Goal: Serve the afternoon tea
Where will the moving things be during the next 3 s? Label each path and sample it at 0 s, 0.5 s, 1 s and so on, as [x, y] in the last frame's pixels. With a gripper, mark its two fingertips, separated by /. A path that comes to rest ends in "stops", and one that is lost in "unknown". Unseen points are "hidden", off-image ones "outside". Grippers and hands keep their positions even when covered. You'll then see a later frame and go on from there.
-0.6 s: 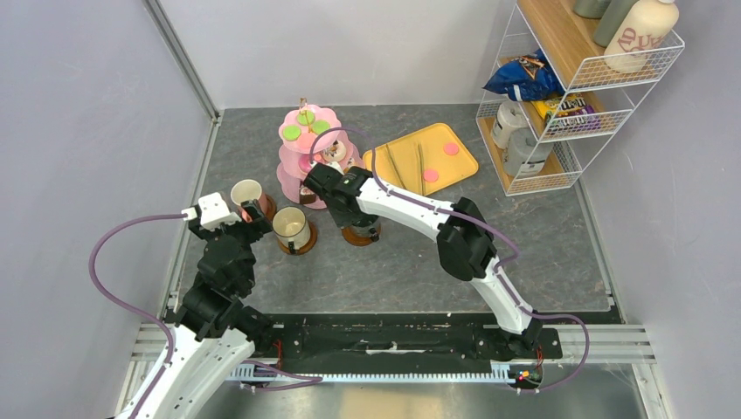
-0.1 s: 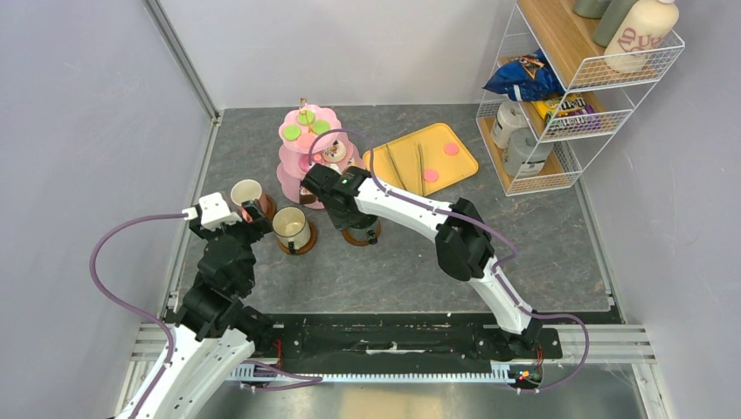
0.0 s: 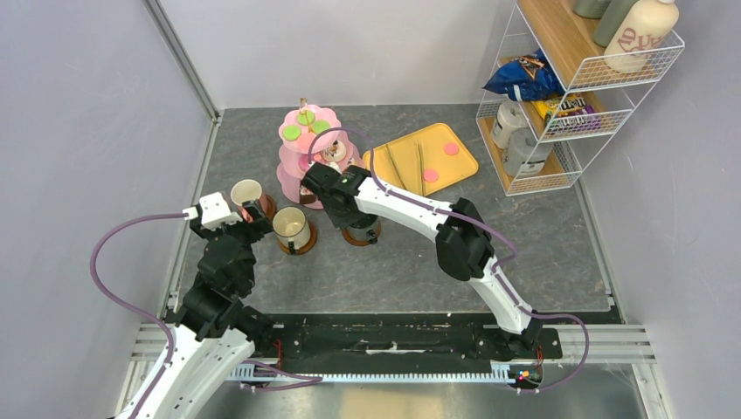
robot's left gripper: [225, 211]/[257, 200] [224, 211]/[256, 200] [224, 211]/[257, 200] [216, 214]/[250, 201] [199, 224]/[232, 207] [200, 223]/[234, 207] unknown
robot's right gripper: [343, 227]/[351, 223] [328, 212]/[353, 199] [411, 163]/[445, 162] [502, 172]/[541, 182] [525, 190]/[567, 199] [523, 189]/[565, 196] unknown

